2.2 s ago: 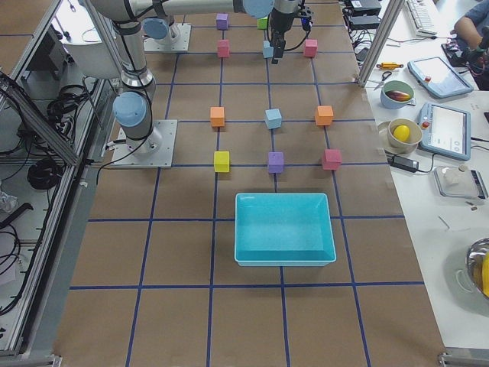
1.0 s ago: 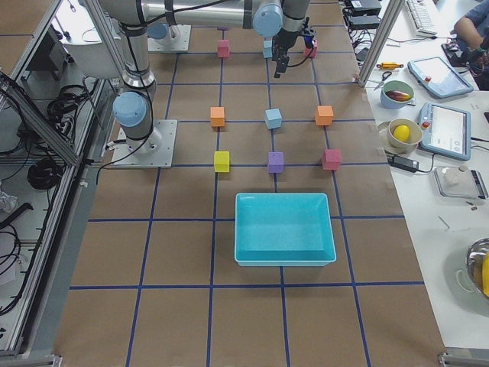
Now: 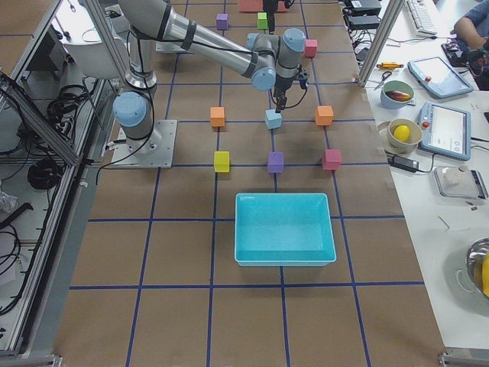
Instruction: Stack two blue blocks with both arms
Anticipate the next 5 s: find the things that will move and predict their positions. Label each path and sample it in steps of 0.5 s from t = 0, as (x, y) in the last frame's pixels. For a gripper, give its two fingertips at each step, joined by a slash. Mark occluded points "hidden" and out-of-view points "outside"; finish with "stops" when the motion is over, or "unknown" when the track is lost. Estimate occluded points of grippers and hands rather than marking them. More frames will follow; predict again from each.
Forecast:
light blue block: (273, 119) (273, 119) (273, 119) (273, 119) (296, 92) (298, 86) (298, 83) stops
light blue block: hidden hidden hidden (269, 49) hidden hidden hidden (278, 33) hidden hidden hidden
robot's left gripper: (270, 28)/(272, 37) (269, 39)/(272, 48) (269, 39)/(271, 49) (267, 42)/(269, 52) (268, 43)/(269, 53) (268, 44)/(270, 52) (271, 44)/(272, 50) (276, 40)/(277, 46) (281, 36)/(282, 41) (286, 31)/(287, 36) (291, 35)/(293, 40)
robot's right gripper: (276, 97)/(278, 112) (273, 107)/(275, 121) (270, 111)/(272, 125) (273, 113)/(274, 122) (295, 91)/(294, 100) (301, 79)/(301, 87) (298, 75)/(297, 84) (296, 76)/(296, 85) (296, 74)/(295, 85) (298, 67)/(297, 81) (299, 64)/(298, 79)

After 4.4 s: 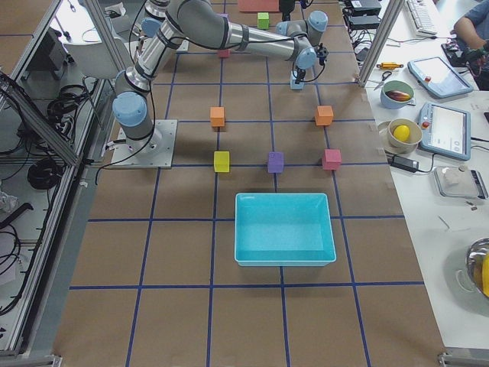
light blue block: hidden hidden (303, 57) (303, 59) (301, 63) (299, 67) stops
robot's left gripper: (285, 31)/(286, 36) (290, 33)/(292, 38) (299, 45)/(302, 50) (301, 60)/(304, 65) (299, 64)/(301, 70) (298, 66)/(300, 72) (298, 65)/(301, 74) (303, 39)/(307, 50) outside/(292, 3) outside outside
robot's right gripper: (297, 69)/(297, 83) (299, 63)/(298, 78) (290, 66)/(291, 81) (276, 63)/(276, 79) (274, 61)/(273, 77) (268, 56)/(268, 72) (260, 56)/(259, 72) (258, 54)/(258, 70) stops

